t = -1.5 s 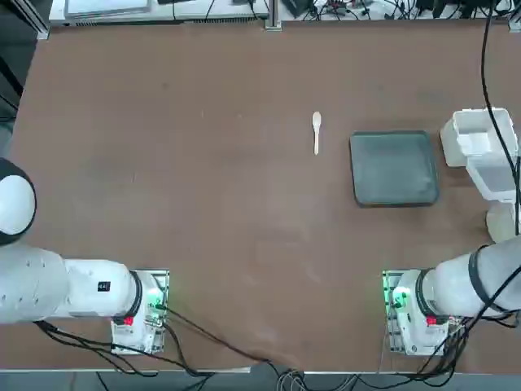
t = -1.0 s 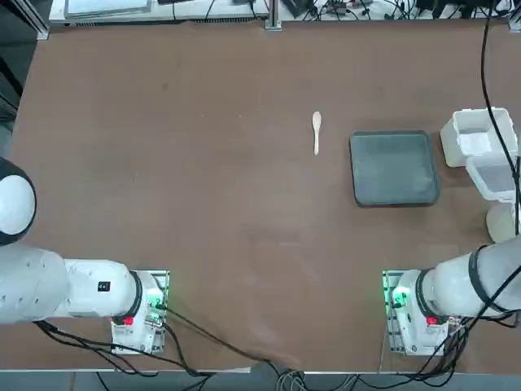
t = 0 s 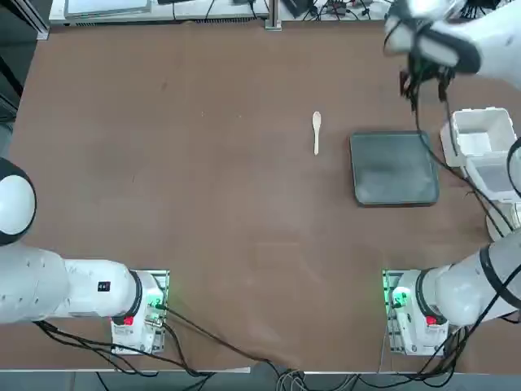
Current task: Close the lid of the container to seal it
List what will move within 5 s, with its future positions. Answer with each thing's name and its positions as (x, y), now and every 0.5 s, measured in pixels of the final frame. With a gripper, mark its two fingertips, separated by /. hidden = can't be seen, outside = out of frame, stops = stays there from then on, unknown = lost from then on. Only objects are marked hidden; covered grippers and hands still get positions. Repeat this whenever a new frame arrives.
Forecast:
white plastic container lid: (495, 177) (495, 177) (495, 177) (495, 177) (495, 177) (497, 177) (499, 172) (499, 171) (499, 170) (496, 156) (494, 141)
right gripper: (412, 107)/(443, 101) (424, 138)/(445, 131) (437, 170)/(447, 161) (451, 193)/(453, 183) (471, 195)/(470, 184) (480, 199)/(479, 188) (485, 197)/(485, 188) (485, 196)/(485, 187) (484, 195)/(484, 187) (490, 172)/(494, 164) (497, 148)/(503, 142)

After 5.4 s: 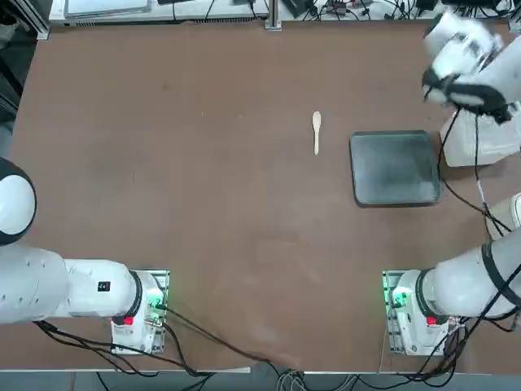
right gripper: (501, 123)/(509, 118) (513, 98)/(519, 96) (510, 95)/(518, 95) (503, 100)/(513, 98) (496, 105)/(508, 102) (491, 110)/(505, 105) (489, 111)/(503, 106) (490, 106)/(505, 101) (495, 86)/(512, 83) (500, 66)/(518, 64) (486, 42)/(513, 42)

